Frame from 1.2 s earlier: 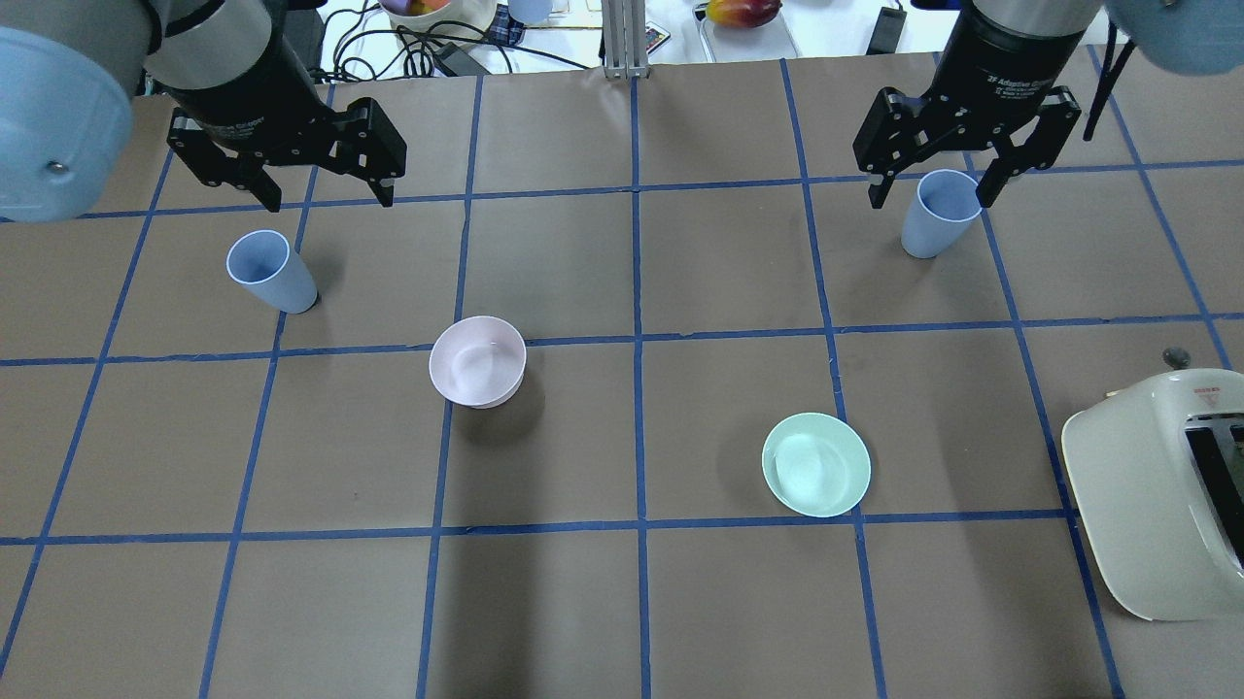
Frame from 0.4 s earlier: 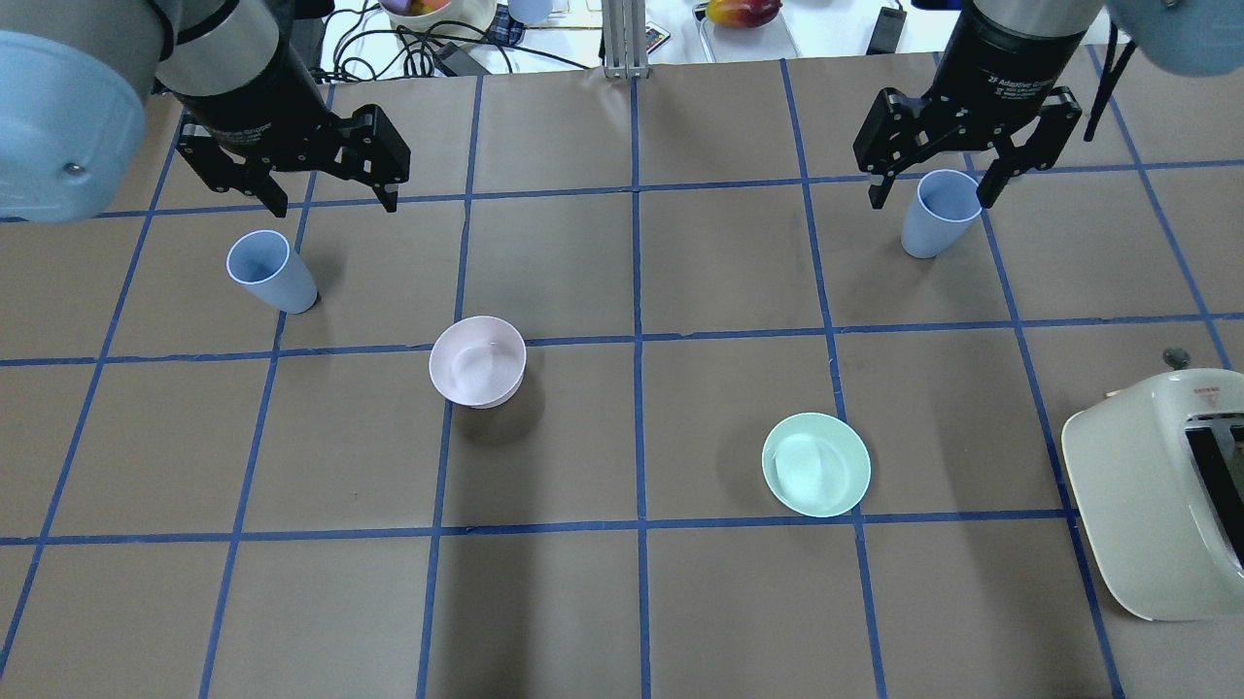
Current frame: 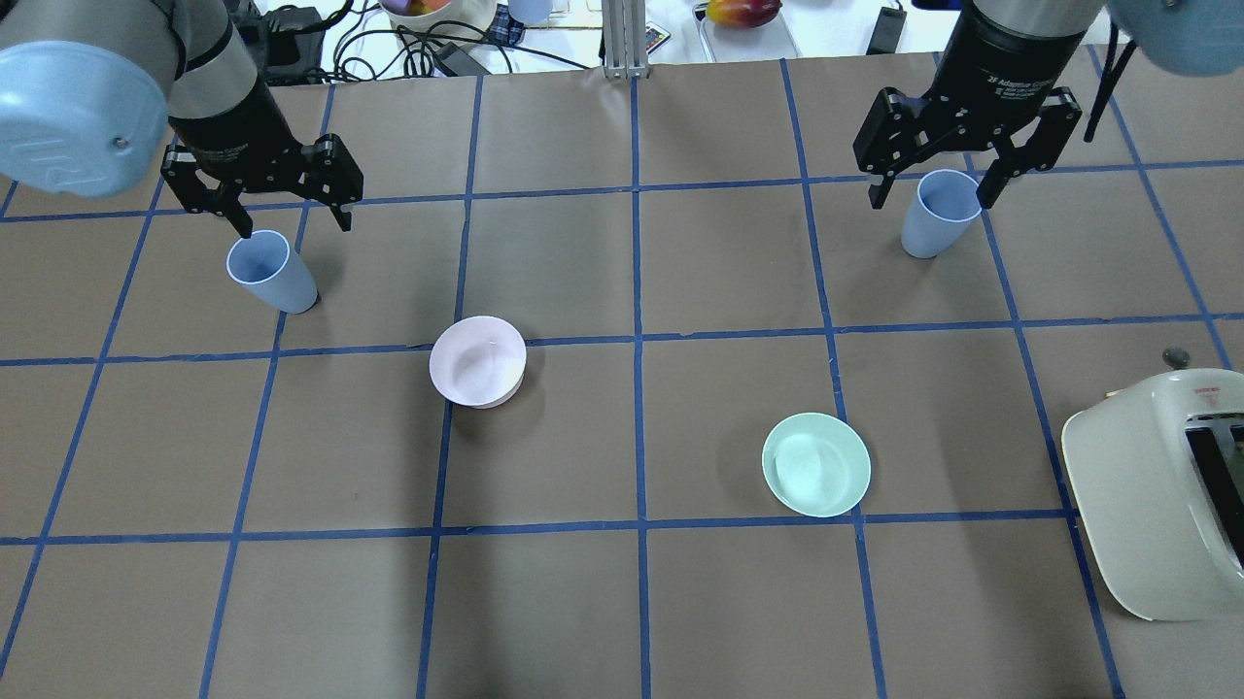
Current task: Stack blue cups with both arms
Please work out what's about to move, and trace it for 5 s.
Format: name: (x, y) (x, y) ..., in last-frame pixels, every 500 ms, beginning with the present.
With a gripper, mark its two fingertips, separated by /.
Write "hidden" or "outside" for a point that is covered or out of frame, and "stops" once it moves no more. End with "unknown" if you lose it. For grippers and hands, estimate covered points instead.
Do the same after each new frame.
blue cup: (274, 272) (274, 272) (274, 272) (293, 262) (342, 236) (391, 211) (464, 209) (559, 232) (641, 250) stops
blue cup: (941, 214) (941, 214) (941, 214) (941, 214) (941, 214) (941, 214) (941, 214) (941, 214) (942, 214) (941, 204) (906, 175)
robot's left gripper: (256, 232)/(346, 224) (249, 250)/(326, 246) (260, 260)/(328, 261) (280, 266)/(320, 267) (290, 268)/(292, 268) (360, 216)/(363, 216) (532, 179)/(535, 179) (647, 205)/(650, 204) (648, 224)/(664, 222) (553, 185)/(622, 172) (374, 192)/(471, 175)
robot's right gripper: (877, 203)/(976, 203) (880, 204)/(980, 205) (890, 201)/(992, 200) (919, 153)/(1013, 154) (961, 146)/(1042, 148) (958, 170)/(1032, 172) (948, 194)/(1019, 197) (943, 210)/(1012, 212) (951, 223)/(988, 225) (970, 213)/(974, 213) (938, 181)/(942, 181)

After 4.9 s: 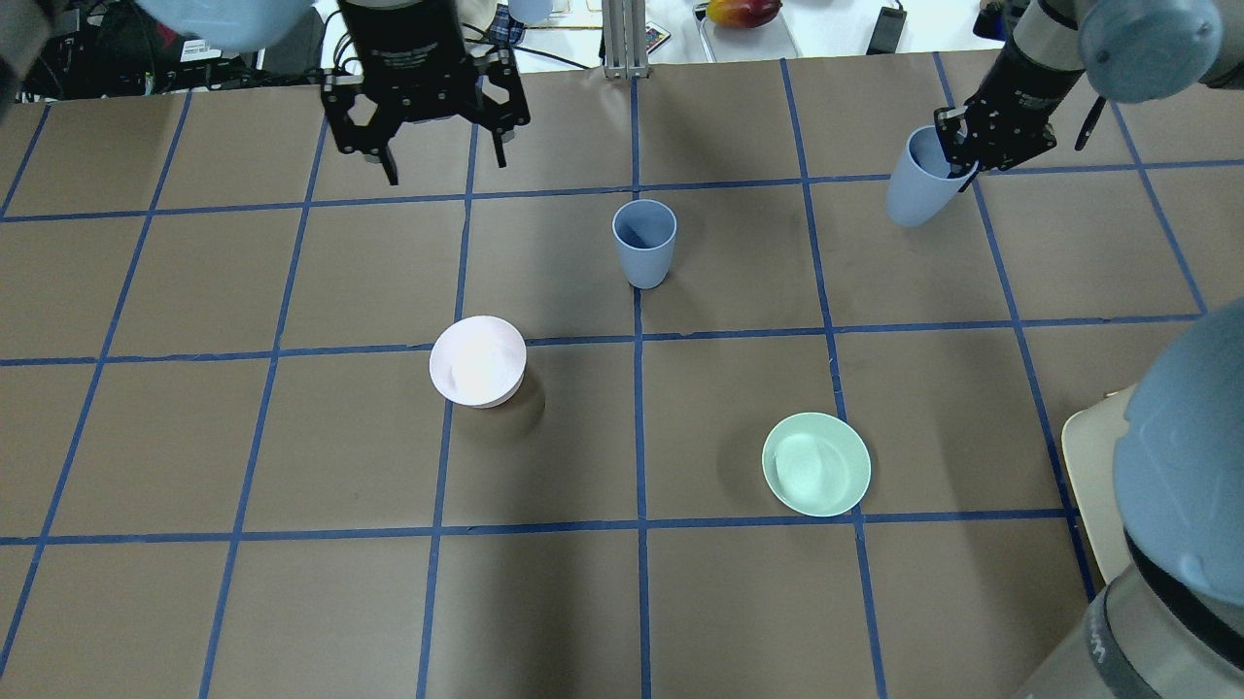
blue cup: (927, 177) (795, 169) (676, 203) (664, 205) (655, 205) (647, 207) (643, 221) stops
robot's left gripper: (399, 180)/(495, 163) (319, 257)/(417, 246) (289, 200)/(390, 194) (282, 197)/(384, 190) stops
robot's right gripper: (950, 186)/(954, 186) (817, 181)/(820, 182) (707, 216)/(711, 217) (684, 213)/(687, 214) (681, 217)/(684, 218) (678, 217)/(681, 218) (668, 206)/(689, 213) (665, 174)/(739, 194) (744, 171)/(832, 178) (841, 171)/(939, 176) (867, 184)/(968, 193)

